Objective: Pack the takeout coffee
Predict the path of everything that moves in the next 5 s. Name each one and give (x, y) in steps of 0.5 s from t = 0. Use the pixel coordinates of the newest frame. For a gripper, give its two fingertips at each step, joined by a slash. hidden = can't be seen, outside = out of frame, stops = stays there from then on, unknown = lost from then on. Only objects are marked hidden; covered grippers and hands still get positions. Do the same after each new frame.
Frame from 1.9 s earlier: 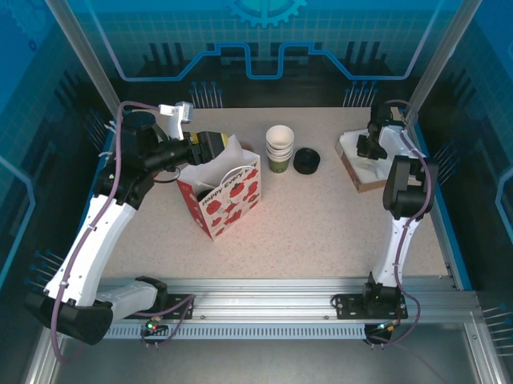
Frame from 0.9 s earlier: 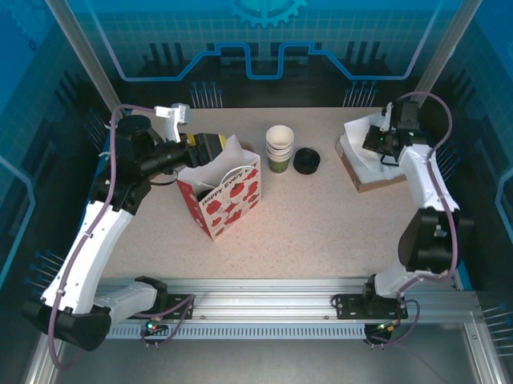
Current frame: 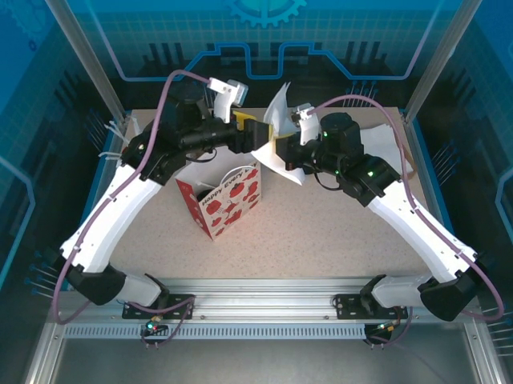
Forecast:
white paper napkin: (280, 139) (254, 127) (228, 116) (209, 116) (213, 146) (206, 155) (210, 161) (217, 166) (219, 170) stops
robot's left gripper: (256, 120)/(272, 128) (269, 124)/(273, 125) (233, 107)/(234, 108) (198, 115)/(199, 116) (203, 140)/(203, 141) (194, 145)/(194, 146) (208, 157)/(209, 157) (213, 163)/(223, 166) (219, 169)/(223, 170) (214, 169)/(225, 173) (208, 162)/(219, 166)
robot's right gripper: (276, 141)/(277, 140) (271, 140)/(273, 139) (275, 158)/(293, 144) (285, 163)/(304, 149) (286, 166)/(305, 152) (286, 167)/(305, 153) (284, 167)/(304, 154) (281, 168)/(301, 155) (280, 169)/(299, 156) stops

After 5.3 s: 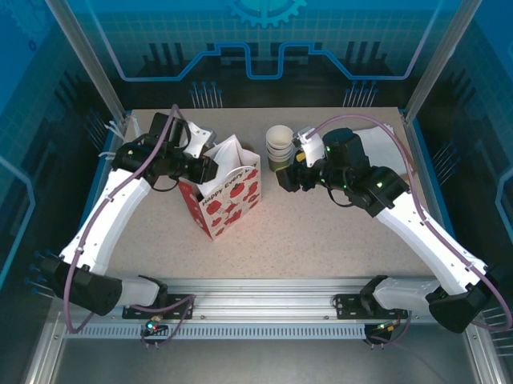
robot's left gripper: (212, 169)/(216, 170) (208, 164)/(218, 167) (208, 169)/(212, 170) (212, 176)/(214, 176) (189, 151)/(210, 157) (180, 158)/(200, 158) (202, 178)/(213, 180) (210, 178)/(210, 178) (214, 180)/(214, 180) (206, 178)/(212, 181) (191, 160)/(209, 170)
robot's right gripper: (279, 171)/(298, 159) (279, 171)/(298, 159) (278, 171)/(297, 159) (278, 172)/(297, 159) (284, 167)/(305, 155) (300, 157)/(324, 149) (296, 160)/(318, 152) (294, 162)/(317, 154) (293, 163)/(315, 155) stops

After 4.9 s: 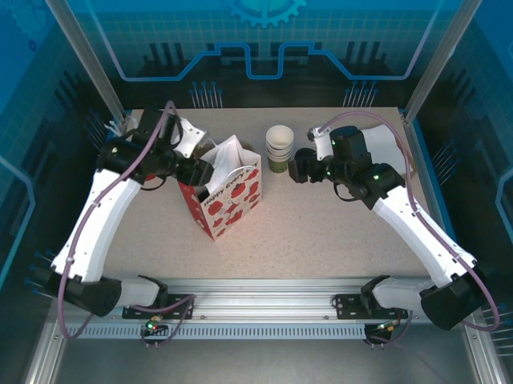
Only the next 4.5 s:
robot's left gripper: (194, 164)/(210, 173) (206, 153)/(223, 160) (221, 166)/(222, 166) (212, 182)/(213, 182) (207, 179)/(216, 185) (202, 158)/(218, 168) (142, 154)/(170, 150) (135, 192)/(161, 181) (152, 186)/(178, 179) (164, 182)/(190, 179)
robot's right gripper: (292, 164)/(314, 157) (292, 164)/(314, 157) (292, 164)/(314, 156) (292, 166)/(314, 158) (291, 167)/(313, 160) (292, 167)/(314, 160) (314, 153)/(344, 148) (332, 170)/(361, 168) (335, 180)/(363, 177) (334, 179)/(361, 177)

